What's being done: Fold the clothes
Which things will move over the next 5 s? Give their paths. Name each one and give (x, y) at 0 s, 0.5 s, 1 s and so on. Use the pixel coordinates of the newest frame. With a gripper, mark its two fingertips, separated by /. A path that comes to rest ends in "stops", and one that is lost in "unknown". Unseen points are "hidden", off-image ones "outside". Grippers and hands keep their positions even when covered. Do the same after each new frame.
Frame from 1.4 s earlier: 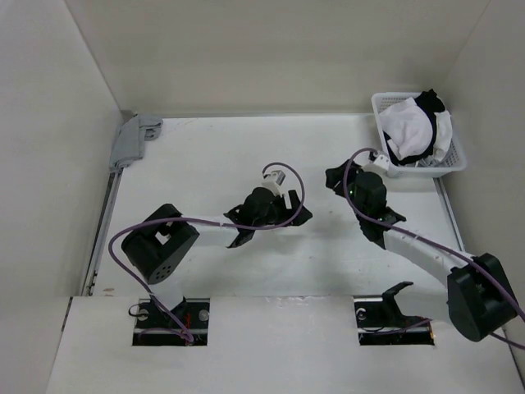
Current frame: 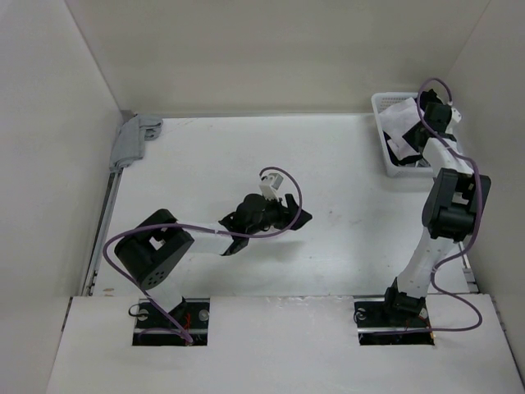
white tank top: (406, 127) (377, 123) (349, 119) (313, 138) (263, 203) (251, 222) (253, 222) (253, 222) (255, 222) (252, 222) (246, 222)
robot's left gripper: (297, 213)/(311, 216) (295, 212)/(310, 214) (287, 210)/(302, 212) (231, 190)/(243, 182) (204, 200)/(213, 188) (225, 194)/(234, 191) (233, 229)/(244, 228) (245, 248)/(253, 249) (257, 256)/(260, 257) (248, 230)/(250, 230) (235, 215)/(236, 214)
robot's right gripper: (408, 138)/(413, 142) (410, 145)/(410, 145) (409, 86)/(409, 86) (339, 93)/(339, 93) (300, 189)/(305, 191) (275, 239)/(282, 238) (262, 269)/(275, 262) (271, 258)/(271, 258) (286, 252)/(286, 252) (271, 264)/(281, 261) (257, 261)/(268, 256)

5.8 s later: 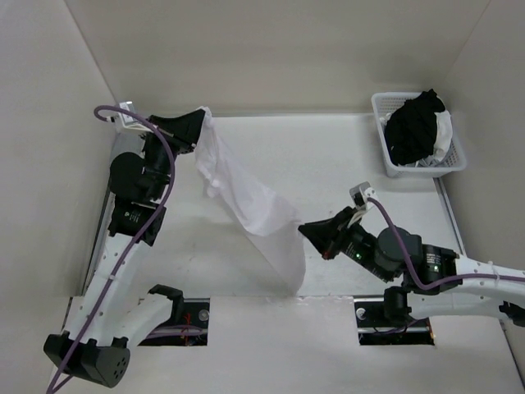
robot's left gripper: (200, 110)/(202, 109) (233, 57)/(236, 56) (265, 147)/(280, 144) (221, 221)/(231, 217) (223, 217)/(225, 216) (211, 193)/(217, 189) (223, 209)/(224, 208) (220, 173)/(226, 169) (209, 227)/(216, 224) (214, 239)/(220, 236) (214, 232)/(220, 230)
robot's right gripper: (299, 225)/(299, 225) (277, 242)/(277, 242) (318, 222)/(318, 222) (321, 218)/(321, 218) (324, 222)/(324, 222) (315, 242)/(315, 242) (319, 235)/(319, 235) (313, 243)/(313, 243) (312, 232)/(321, 234) (314, 228)/(323, 230) (314, 228)/(323, 230)

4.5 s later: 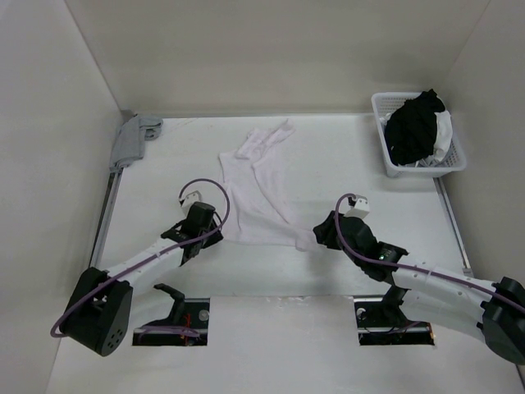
white tank top: (258, 195) (257, 199) (256, 202) (254, 204) (253, 205) (255, 198) (261, 183) (256, 187) (271, 171) (285, 105) (278, 115)
robot's left gripper: (213, 236)/(219, 233) (215, 234)/(217, 233) (207, 229)/(209, 228) (204, 228)/(206, 227) (201, 228)/(203, 227) (201, 228)/(203, 226) (188, 177)/(190, 176) (109, 127)/(110, 126) (184, 103)/(186, 101) (162, 39)/(164, 38) (189, 137)/(190, 136)
robot's right gripper: (314, 228)/(323, 230) (315, 229)/(324, 231) (308, 251)/(317, 252) (312, 256)/(322, 258) (310, 255)/(318, 257) (309, 255)/(309, 255) (327, 206)/(327, 206) (391, 123)/(391, 123) (372, 82)/(372, 82) (387, 11)/(387, 11) (352, 154)/(352, 154)

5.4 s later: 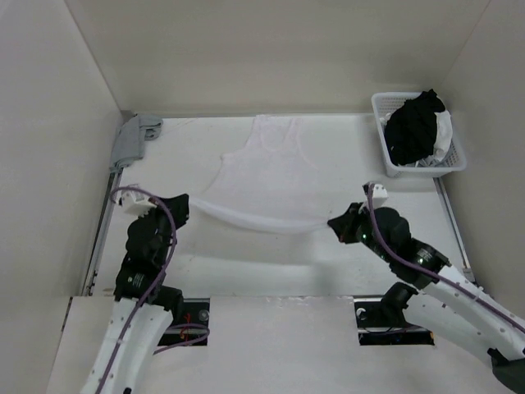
white tank top: (265, 185) (256, 209) (259, 197) (262, 184) (264, 176) (264, 176) (264, 176) (264, 177) (257, 198) (251, 222) (258, 220)
robot's left gripper: (184, 195)/(185, 193) (184, 210)/(186, 209) (194, 146)/(195, 145) (203, 134)/(208, 128) (199, 193)/(207, 186) (206, 204)/(212, 197) (209, 200)/(211, 199) (209, 201)/(210, 200) (186, 172)/(187, 171) (175, 177)/(177, 176) (201, 182)/(202, 180)
robot's right gripper: (328, 220)/(328, 220) (313, 262)/(313, 262) (320, 166)/(320, 166) (315, 136)/(321, 140) (307, 195)/(308, 196) (309, 208)/(318, 212) (306, 208)/(313, 211) (308, 212)/(308, 212) (318, 207)/(318, 207) (326, 202)/(326, 202) (312, 176)/(312, 176)

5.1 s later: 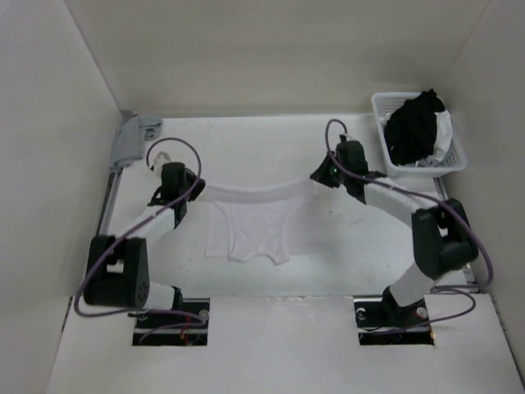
white tank top: (259, 220) (256, 191) (264, 201) (272, 209) (272, 208) (273, 209) (270, 210) (264, 212) (259, 213) stops
robot's left gripper: (201, 181)/(203, 180) (201, 164)/(203, 162) (202, 202)/(204, 200) (197, 228)/(201, 223) (249, 207)/(254, 204) (250, 196)/(255, 193) (233, 202)/(238, 199) (214, 204)/(218, 200) (207, 207)/(214, 200) (227, 205)/(237, 199) (231, 192)/(237, 189)
robot's right gripper: (312, 176)/(312, 176) (316, 164)/(316, 164) (324, 203)/(324, 203) (321, 217)/(329, 221) (321, 208)/(327, 212) (320, 209)/(320, 209) (308, 190)/(308, 190) (250, 211)/(250, 211) (243, 207)/(247, 206) (266, 193)/(275, 193) (277, 204)/(287, 203)

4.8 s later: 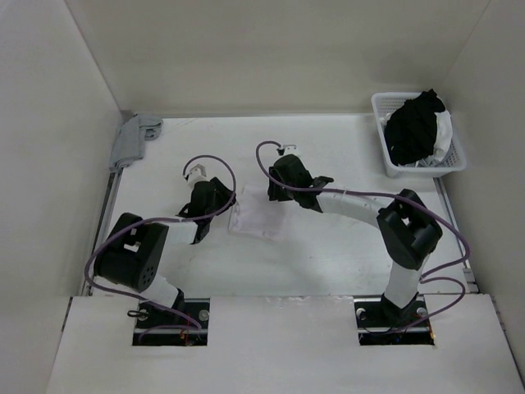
robot's left gripper: (225, 198)/(234, 193) (234, 191)/(239, 189) (229, 194)/(236, 190) (235, 196)/(237, 195) (236, 188)/(238, 187) (239, 180)/(241, 179) (240, 175)/(242, 174) (238, 170)/(240, 169) (233, 204)/(238, 201) (231, 209)/(235, 206) (237, 211)/(239, 210)
robot's right gripper: (269, 192)/(279, 191) (282, 208)/(292, 207) (280, 216)/(289, 216) (279, 229)/(286, 228) (284, 236)/(285, 236) (278, 234)/(290, 233) (271, 231)/(271, 231) (266, 236)/(275, 236) (259, 198)/(259, 198) (234, 184)/(243, 183) (244, 184)/(254, 182)

